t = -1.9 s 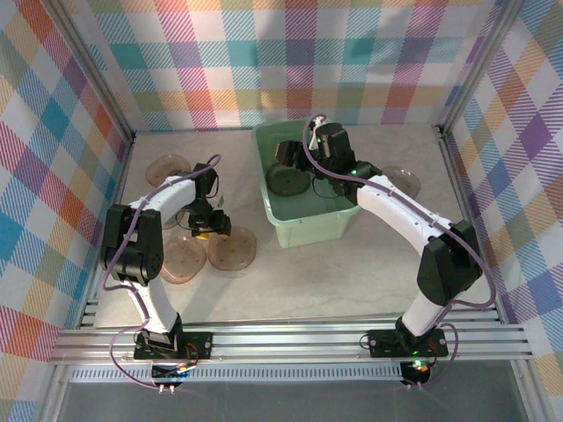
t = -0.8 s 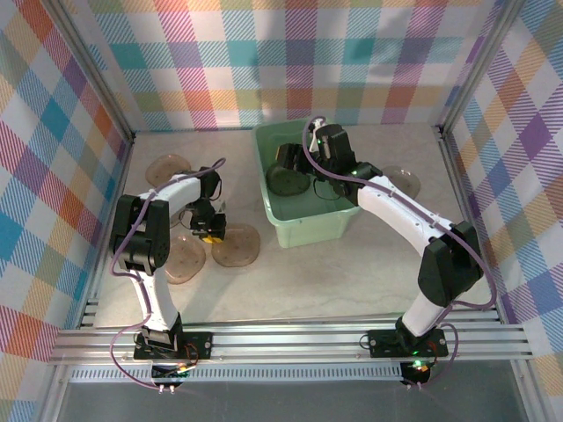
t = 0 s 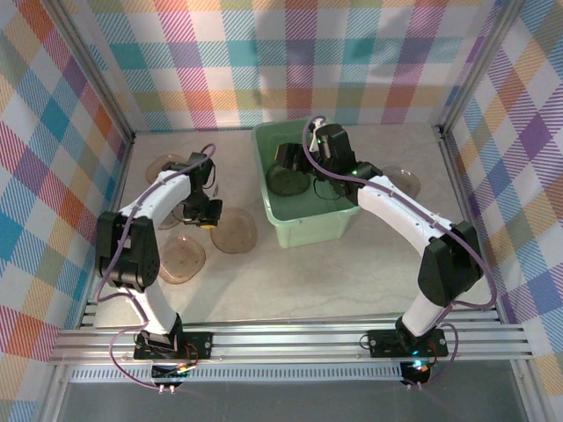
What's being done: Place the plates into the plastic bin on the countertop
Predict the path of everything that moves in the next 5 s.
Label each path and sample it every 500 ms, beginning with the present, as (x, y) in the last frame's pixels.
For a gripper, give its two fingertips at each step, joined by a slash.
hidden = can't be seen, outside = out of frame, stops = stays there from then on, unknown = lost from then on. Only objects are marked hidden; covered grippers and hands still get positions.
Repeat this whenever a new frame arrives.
translucent brown plate: (233, 230) (211, 170) (228, 127) (242, 99) (252, 97) (256, 99) (263, 103) (271, 111) (280, 118) (293, 137) (296, 156)
robot's left gripper: (212, 226)/(212, 226) (186, 173)/(186, 173) (197, 124)/(197, 124) (224, 111)/(224, 111) (228, 111)/(228, 111) (234, 112)/(234, 112) (237, 115)/(237, 115) (236, 117)/(241, 116) (215, 109)/(241, 103) (198, 130)/(218, 119) (192, 142)/(210, 130)
robot's right gripper: (281, 153)/(302, 157) (282, 138)/(302, 146) (273, 131)/(284, 138) (266, 123)/(273, 128) (271, 125)/(276, 130) (271, 123)/(274, 126) (271, 123)/(272, 125) (273, 126)/(273, 126) (285, 139)/(285, 139) (305, 164)/(305, 164) (301, 173)/(301, 173)

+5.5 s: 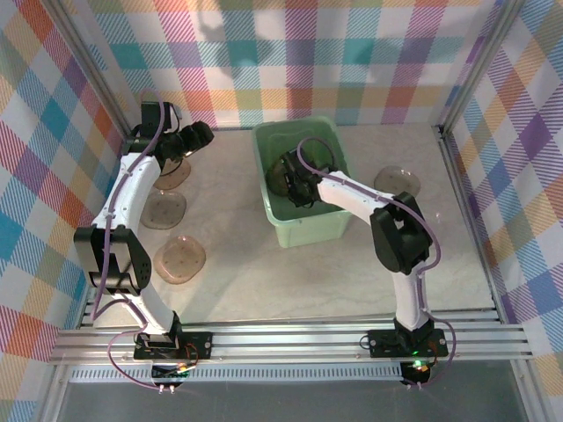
robot's left gripper: (189, 147)/(207, 135) (189, 151)/(208, 139) (189, 155)/(207, 143) (189, 152)/(208, 140) (194, 150)/(213, 139) (194, 149)/(213, 138) (181, 160)/(200, 147) (146, 206)/(163, 187) (135, 230)/(148, 211) (149, 235)/(160, 217) (151, 234)/(158, 222)
robot's right gripper: (295, 189)/(295, 189) (291, 193)/(291, 193) (291, 190)/(291, 190) (284, 178)/(290, 196) (284, 169)/(294, 196) (288, 156)/(303, 181) (291, 129)/(309, 151) (283, 136)/(302, 154) (279, 150)/(292, 160) (285, 144)/(299, 152) (286, 146)/(300, 153)

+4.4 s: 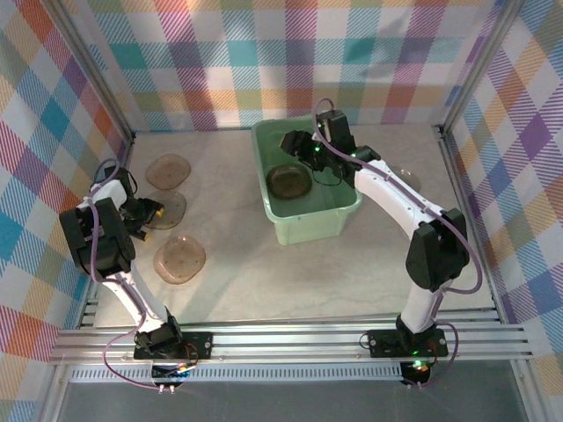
translucent grey plate: (163, 209) (163, 209) (163, 209) (167, 209) (171, 208) (186, 185) (219, 122) (246, 104) (249, 103) (252, 102) (255, 109)
robot's left gripper: (148, 235)/(159, 216) (150, 234)/(158, 221) (151, 234)/(156, 226) (155, 225)/(157, 222) (158, 224)/(158, 224) (167, 205)/(167, 205) (201, 139)/(201, 139) (226, 119)/(226, 119) (230, 118)/(230, 118) (231, 117)/(231, 117) (233, 122)/(233, 122)
robot's right gripper: (284, 145)/(297, 153) (287, 146)/(300, 153) (285, 148)/(298, 155) (281, 151)/(295, 158) (280, 153)/(293, 160) (280, 153)/(293, 160) (274, 142)/(286, 147) (270, 135)/(278, 139) (270, 126)/(276, 129) stops

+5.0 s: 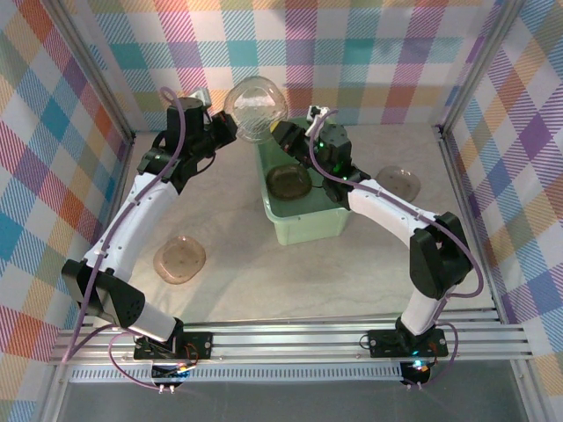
translucent grey plate: (255, 109) (256, 110) (259, 112) (270, 124) (286, 142) (294, 157) (292, 168) (289, 177) stops
robot's left gripper: (233, 122)/(233, 122) (233, 122)/(233, 122) (228, 123)/(237, 120) (217, 109)/(239, 101) (213, 133)/(230, 121) (210, 140)/(226, 127) (204, 147)/(220, 134) (203, 149)/(219, 136) (200, 149)/(217, 136) (202, 147)/(219, 134) (202, 144)/(220, 131)
robot's right gripper: (272, 126)/(274, 127) (272, 127)/(272, 127) (272, 128)/(272, 128) (289, 137)/(289, 137) (305, 162)/(305, 162) (304, 175)/(304, 175) (299, 184)/(299, 184) (295, 189)/(295, 189) (294, 189)/(294, 189) (292, 180)/(297, 194) (290, 175)/(301, 198)

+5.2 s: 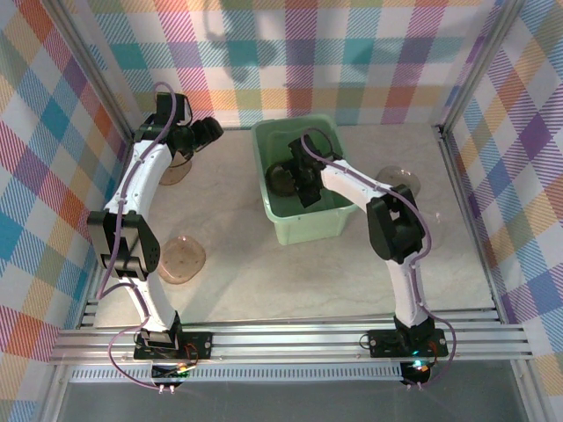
translucent brown plate: (169, 167) (169, 167) (169, 167) (169, 167) (169, 167) (169, 167) (171, 167) (177, 165) (181, 164) (186, 148) (208, 126)
robot's left gripper: (200, 146)/(218, 133) (191, 151)/(210, 138) (165, 177)/(182, 161) (153, 187)/(167, 171) (155, 185)/(168, 170) (156, 186)/(166, 175) (157, 185)/(162, 180) (163, 178)/(164, 178) (166, 179)/(166, 179) (169, 162)/(169, 162) (188, 139)/(188, 139)
robot's right gripper: (290, 172)/(304, 197) (293, 162)/(312, 185) (289, 142)/(313, 159) (274, 131)/(298, 140) (270, 131)/(290, 140) (266, 128)/(285, 136) (266, 130)/(285, 139) (268, 142)/(286, 152) (271, 131)/(290, 141) stops

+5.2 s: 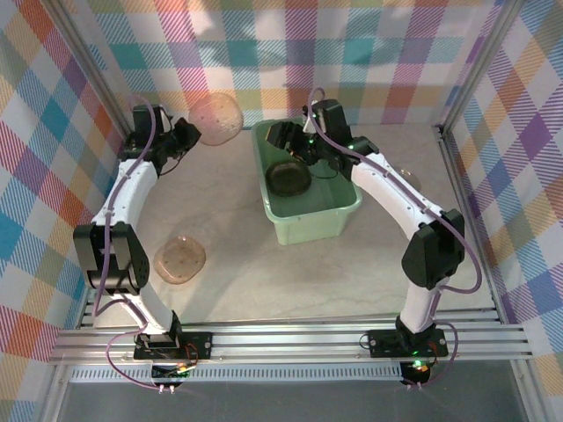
translucent brown plate: (216, 119) (246, 114) (260, 110) (263, 109) (267, 109) (269, 113) (276, 124) (291, 138) (295, 148) (292, 160) (289, 171)
robot's left gripper: (199, 133)/(199, 133) (225, 124)/(225, 124) (239, 123)/(239, 123) (244, 125)/(244, 125) (247, 124)/(248, 124) (245, 126)/(251, 124) (225, 121)/(247, 112) (205, 126)/(223, 114) (204, 135)/(220, 122) (200, 140)/(216, 126) (199, 140)/(216, 126)
robot's right gripper: (270, 137)/(287, 148) (271, 134)/(282, 143) (272, 125)/(279, 133) (275, 130)/(279, 136) (276, 131)/(278, 135) (279, 131)/(279, 132) (288, 145)/(288, 146) (302, 158)/(302, 158) (305, 169)/(305, 169) (300, 179)/(300, 179) (296, 184)/(296, 184)

